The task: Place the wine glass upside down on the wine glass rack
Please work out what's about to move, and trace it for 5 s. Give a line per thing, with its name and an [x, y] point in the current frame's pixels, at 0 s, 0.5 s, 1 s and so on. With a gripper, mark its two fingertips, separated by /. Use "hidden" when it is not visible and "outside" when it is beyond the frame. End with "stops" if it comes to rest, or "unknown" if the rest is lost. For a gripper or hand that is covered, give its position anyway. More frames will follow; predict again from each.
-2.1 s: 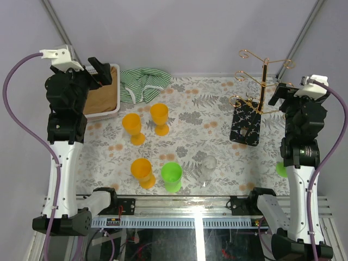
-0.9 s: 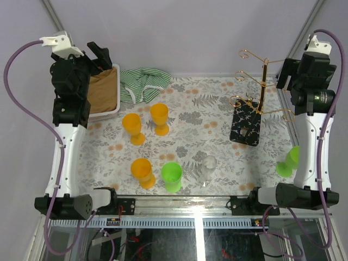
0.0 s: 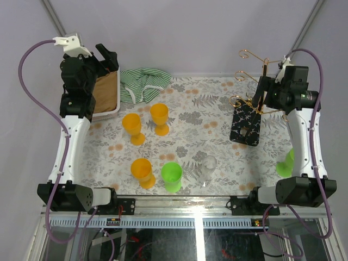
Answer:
robot's left gripper: [96, 58]/[116, 52] [96, 59]/[117, 54] [96, 60]/[117, 54] [97, 60]/[117, 54] [97, 60]/[117, 54] [115, 55]/[133, 52] [170, 68]/[186, 73] stops
robot's right gripper: [253, 100]/[274, 105] [248, 98]/[267, 102] [243, 96]/[261, 99] [237, 96]/[253, 97] [234, 97]/[249, 97] [244, 97]/[262, 98] [248, 98]/[267, 101] [263, 85]/[287, 87] [248, 102]/[270, 97] [236, 139]/[254, 135] [235, 147]/[252, 147]

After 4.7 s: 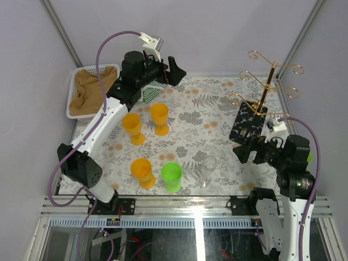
gold wine glass rack with black base: [260, 103] [260, 103] [260, 103] [260, 103] [260, 103] [260, 103] [258, 101] [248, 100] [234, 102] [226, 104] [223, 105]
robot's left gripper: [170, 67]/[187, 73] [170, 67]/[186, 73] [170, 68]/[187, 73] [170, 69]/[186, 74] [171, 68]/[187, 73] [168, 67]/[184, 72] [167, 66]/[183, 71] [162, 70]/[179, 74] [156, 70]/[173, 74] stops
robot's right gripper: [234, 148]/[251, 145] [237, 145]/[254, 149] [239, 141]/[255, 147] [239, 134]/[256, 138] [233, 137]/[250, 138] [231, 132]/[249, 131] [224, 128]/[241, 124] [209, 122]/[224, 115] [191, 125]/[204, 115] [185, 130]/[197, 118] [181, 135]/[191, 122]

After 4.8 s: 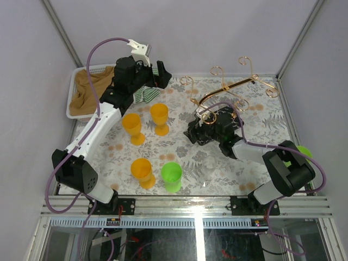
robot's right gripper: [184, 132]/[195, 120] [180, 138]/[190, 124] [184, 143]/[195, 130] [187, 148]/[196, 133] [187, 148]/[196, 133] [195, 149]/[206, 135] [198, 145]/[212, 133] [200, 147]/[215, 137] [202, 150]/[218, 142] [209, 149]/[226, 145] [219, 143]/[238, 144]

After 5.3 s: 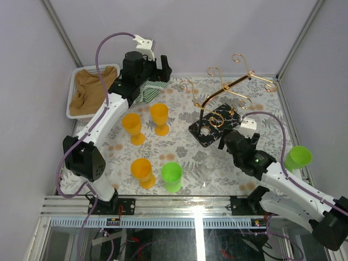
gold wine glass rack with black base: [222, 105] [222, 105] [222, 105] [222, 105] [223, 105] [223, 105] [222, 105] [221, 105] [216, 105] [205, 105] [198, 106]
robot's left gripper: [152, 67]/[171, 70] [153, 66]/[172, 69] [153, 62]/[171, 65] [152, 63]/[171, 66] [151, 66]/[169, 69] [152, 66]/[170, 69] [152, 67]/[169, 70] [150, 67]/[168, 70] [147, 66]/[165, 69] [146, 68]/[164, 71] [145, 68]/[164, 71]
robot's right gripper: [224, 139]/[244, 143] [242, 126]/[263, 135] [241, 78]/[266, 83] [259, 48]/[280, 54] [271, 78]/[289, 86] [269, 91]/[285, 101] [263, 100]/[278, 110] [251, 110]/[266, 119] [245, 108]/[260, 116] [230, 94]/[245, 101] [217, 92]/[231, 97]

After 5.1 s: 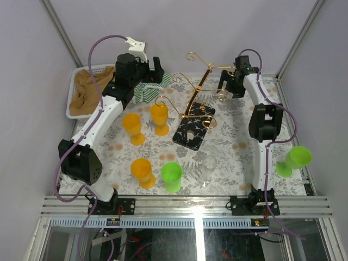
orange plastic wine glass: [160, 118] [160, 118] [160, 118] [160, 118] [160, 118] [160, 118] [160, 118] [161, 117] [158, 91] [155, 57] [155, 28]
robot's left gripper: [145, 68]/[164, 71] [140, 67]/[159, 68] [123, 73]/[141, 69] [133, 92]/[151, 91] [143, 102]/[160, 103] [141, 103]/[158, 103] [142, 105]/[158, 103] [152, 110]/[154, 110] [146, 98]/[146, 98] [123, 69]/[123, 69] [141, 24]/[141, 24]
robot's right gripper: [217, 93]/[232, 98] [240, 89]/[255, 96] [251, 91]/[270, 96] [256, 87]/[276, 91] [254, 90]/[274, 94] [255, 89]/[275, 93] [255, 89]/[275, 93] [255, 91]/[276, 95] [257, 91]/[277, 95] [255, 85]/[275, 90] [225, 46]/[236, 49]

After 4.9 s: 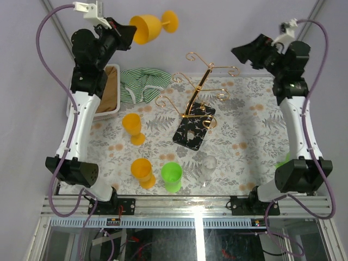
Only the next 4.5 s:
orange plastic wine glass: [152, 27] [175, 31] [186, 31] [191, 32] [190, 32] [199, 29] [213, 33] [238, 78] [241, 101] [232, 101]
robot's left gripper: [136, 27]/[136, 27] [160, 35]/[160, 35] [167, 31]/[167, 31] [174, 35]/[174, 35] [175, 36]/[176, 36] [173, 44]/[184, 49] [146, 40]/[163, 45] [133, 37]/[154, 41] [128, 39]/[150, 41] [127, 45]/[148, 46]
robot's right gripper: [232, 50]/[245, 54] [211, 30]/[212, 31] [203, 35]/[201, 35] [202, 26]/[198, 25] [200, 21]/[199, 20] [195, 22]/[195, 22] [226, 14]/[226, 14] [247, 63]/[248, 63] [244, 96]/[244, 96] [234, 88]/[234, 88]

